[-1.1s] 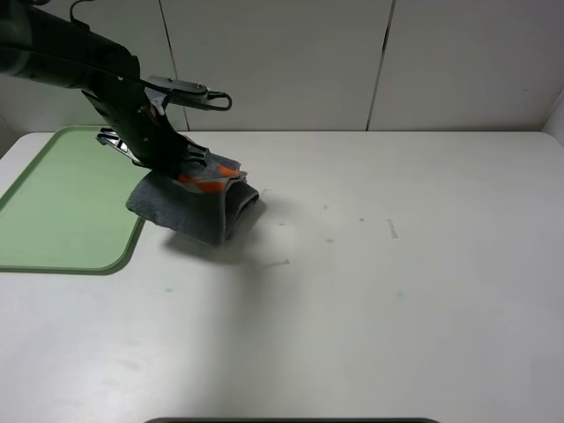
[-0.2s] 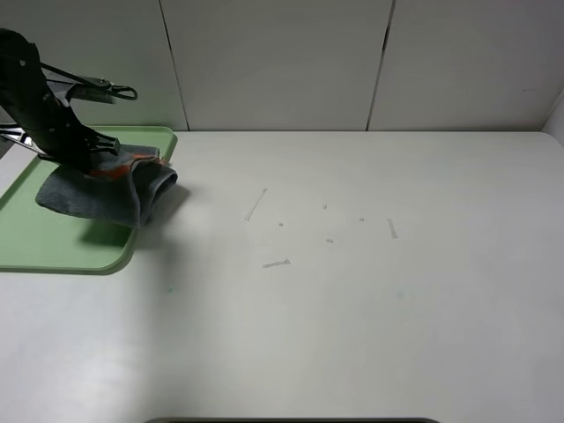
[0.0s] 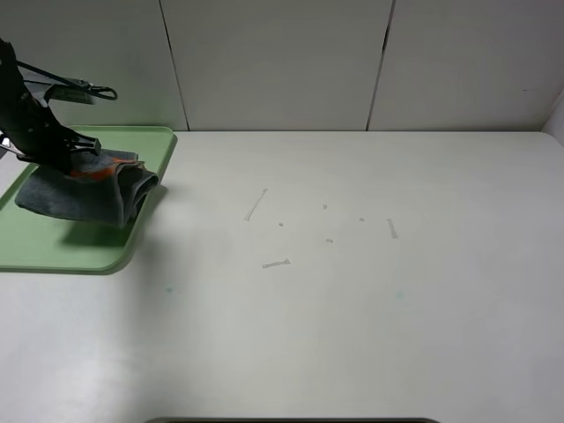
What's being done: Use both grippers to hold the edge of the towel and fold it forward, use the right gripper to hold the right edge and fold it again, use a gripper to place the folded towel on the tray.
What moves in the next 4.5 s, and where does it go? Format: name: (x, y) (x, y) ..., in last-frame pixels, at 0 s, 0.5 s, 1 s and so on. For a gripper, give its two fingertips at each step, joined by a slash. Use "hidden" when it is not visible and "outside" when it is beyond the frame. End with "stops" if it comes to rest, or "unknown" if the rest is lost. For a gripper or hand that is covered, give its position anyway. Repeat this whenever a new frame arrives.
gray and orange towel: (88, 187) (69, 190) (67, 195) (65, 200) stops
left gripper: (66, 175)/(71, 173) (41, 177)/(52, 175) (24, 177)/(58, 178) (5, 170)/(71, 180) (0, 150)/(49, 155) (0, 169)/(37, 172) outside outside outside outside

